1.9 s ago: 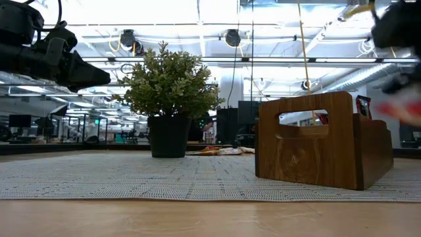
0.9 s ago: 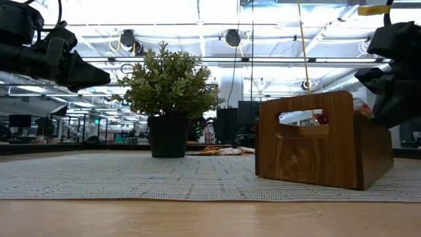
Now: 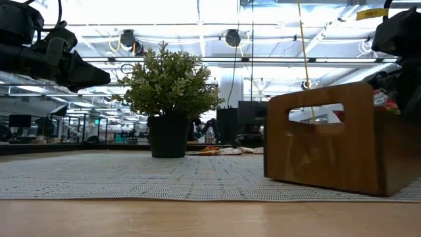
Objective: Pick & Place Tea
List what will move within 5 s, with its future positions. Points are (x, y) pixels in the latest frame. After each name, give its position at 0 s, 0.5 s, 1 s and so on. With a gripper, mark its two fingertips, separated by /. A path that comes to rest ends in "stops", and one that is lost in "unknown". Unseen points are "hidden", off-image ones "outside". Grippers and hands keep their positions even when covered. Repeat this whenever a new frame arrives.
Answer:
wooden tea box: (345, 140) (343, 140) (351, 141) (355, 142) (355, 142) (355, 142) (355, 142) (355, 142) (355, 142) (344, 142) (344, 142)
red fruit-print tea packet: (380, 104) (385, 103) (393, 105) (399, 105) (401, 102) (400, 104) (400, 105) hidden hidden (387, 104) (396, 106)
dark red tea packet: (349, 117) hidden hidden (360, 117) (360, 117) (360, 117) (360, 117) (360, 117) (360, 117) (367, 112) (371, 112)
robot's right gripper: (405, 129)/(392, 129) (410, 129)/(400, 129) outside/(395, 128) outside/(393, 102) (408, 62)/(383, 73) outside (403, 94)/(403, 94) (406, 110)/(406, 110) (408, 129)/(408, 129) (412, 134)/(412, 134) (406, 117)/(406, 117)

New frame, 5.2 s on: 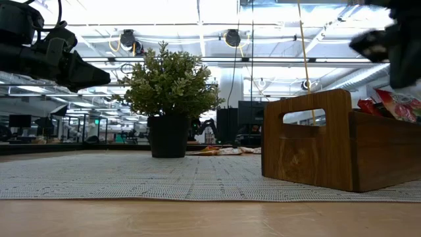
robot's right gripper: (394, 90)/(394, 90) (383, 91)/(383, 91) (389, 102)/(389, 102) (370, 72)/(370, 72) (302, 81)/(302, 81) (306, 140)/(306, 140) (297, 145)/(291, 146) (300, 157)/(291, 156) (293, 157)/(281, 151) (288, 128)/(277, 125) (308, 152)/(290, 147)

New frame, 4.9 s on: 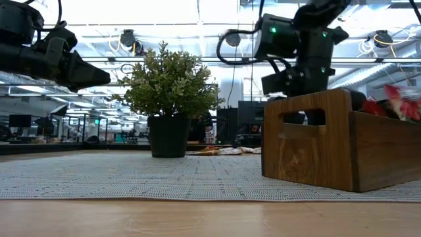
robot's right gripper: (307, 150)/(290, 146) (304, 153)/(286, 148) (305, 160)/(287, 155) (292, 155)/(279, 146) (285, 142)/(276, 137) (285, 145)/(276, 143) (287, 157)/(277, 154) (292, 159)/(286, 157) (288, 149)/(288, 149) (291, 137)/(284, 134) (299, 155)/(289, 151)

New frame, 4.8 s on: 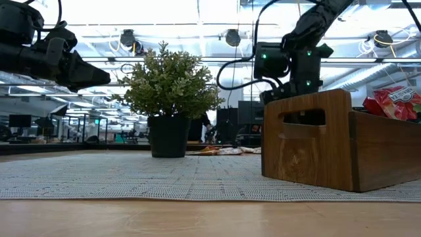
red and white tea packet: hidden hidden hidden hidden (317, 55) (345, 67) (367, 79) (373, 89) (379, 98) (384, 102) (388, 102)
robot's right gripper: (303, 152)/(293, 149) (304, 159)/(295, 155) (300, 158)/(294, 156) (287, 151)/(287, 151) (304, 81)/(304, 81) (357, 77)/(357, 77) (367, 86)/(367, 86) (376, 91)/(375, 91) (384, 111)/(383, 111) (387, 113)/(379, 108) (382, 91)/(372, 87)

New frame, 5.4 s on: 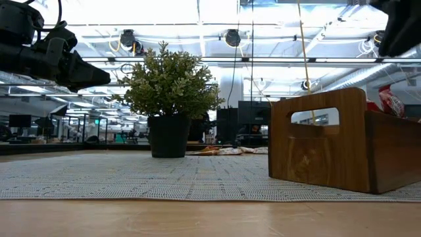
red and white tea packet: (391, 103) (392, 103) (392, 102) (391, 102) (391, 101) (391, 101) (391, 101) (391, 101) (391, 101) (384, 105) (375, 109)
robot's right gripper: (385, 57)/(378, 56) outside outside (376, 91)/(376, 91) (381, 53)/(381, 53) (358, 18)/(349, 19) outside outside outside (420, 102)/(420, 103) (387, 104)/(387, 104)

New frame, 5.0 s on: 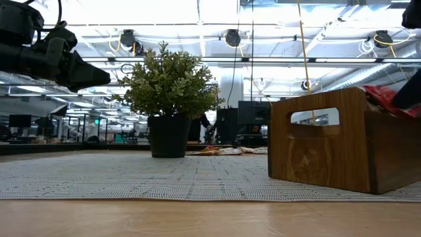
red and white tea packet: (375, 109) (356, 114) (359, 107) (374, 107) (389, 109) stops
red tea packet: (392, 101) hidden (382, 117) (396, 110) (410, 103) (413, 102) (416, 100) (416, 100) (416, 100) (415, 104) (413, 110)
robot's right gripper: (387, 104)/(387, 104) (395, 135)/(395, 135) (399, 137)/(399, 137) (412, 121)/(410, 126) (416, 116)/(416, 121) (420, 88)/(419, 98) (388, 27)/(381, 42) (356, 26)/(354, 27) (345, 79)/(345, 79) (345, 87)/(345, 87) (346, 95)/(346, 95)

